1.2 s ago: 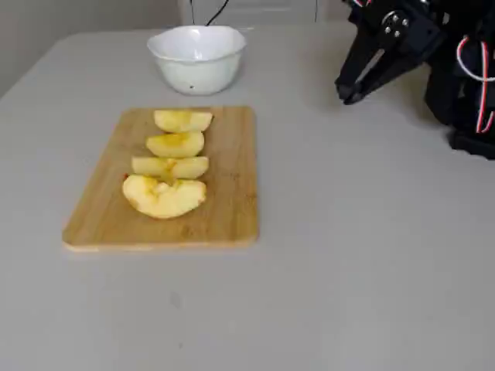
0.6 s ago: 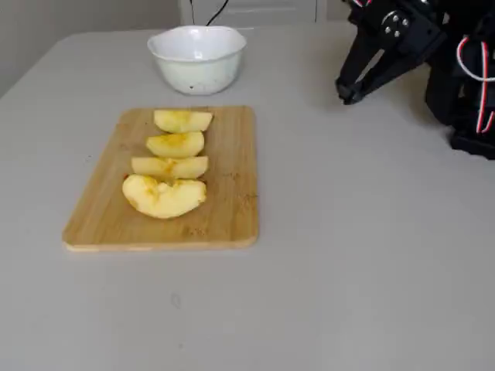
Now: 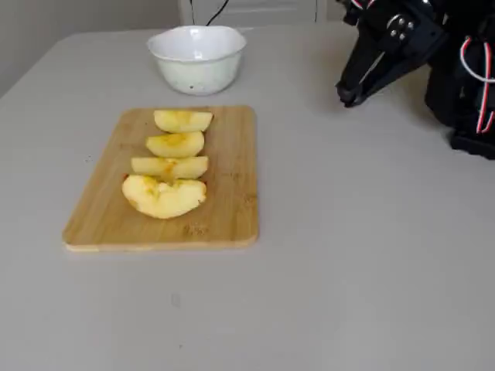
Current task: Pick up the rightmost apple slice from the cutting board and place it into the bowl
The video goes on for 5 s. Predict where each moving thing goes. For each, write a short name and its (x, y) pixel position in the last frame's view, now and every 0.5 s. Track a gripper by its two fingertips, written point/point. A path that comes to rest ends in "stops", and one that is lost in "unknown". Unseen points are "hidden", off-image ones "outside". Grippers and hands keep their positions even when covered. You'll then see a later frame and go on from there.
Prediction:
apple slice: (183, 121) (183, 121) (183, 121) (183, 121) (183, 121) (183, 121) (184, 120) (190, 118) (188, 95) (184, 58) (189, 11)
robot gripper: (349, 106)/(343, 100) (340, 109)/(334, 104) (304, 42)/(295, 38) (231, 74)/(226, 65) (166, 111)/(193, 94) (166, 123)/(193, 104) (172, 132)/(195, 114) (172, 128)/(186, 114) (167, 102)/(181, 90) (162, 79)/(176, 68) outside

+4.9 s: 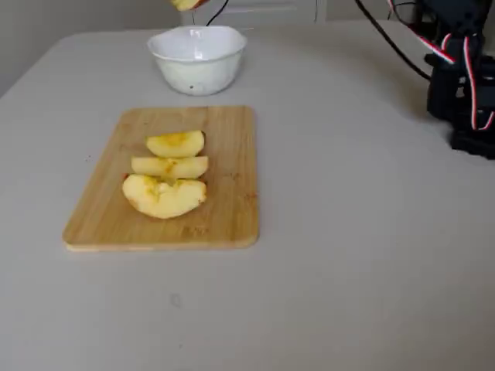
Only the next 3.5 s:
apple slice: (187, 1) (199, 53) hidden hidden hidden hidden hidden hidden
robot gripper: outside (177, 14)/(201, 10) (159, 4)/(201, 5) (221, 25)/(247, 24) (284, 46)/(294, 43) (346, 67)/(340, 62) (346, 100)/(341, 95) (346, 100)/(341, 95)

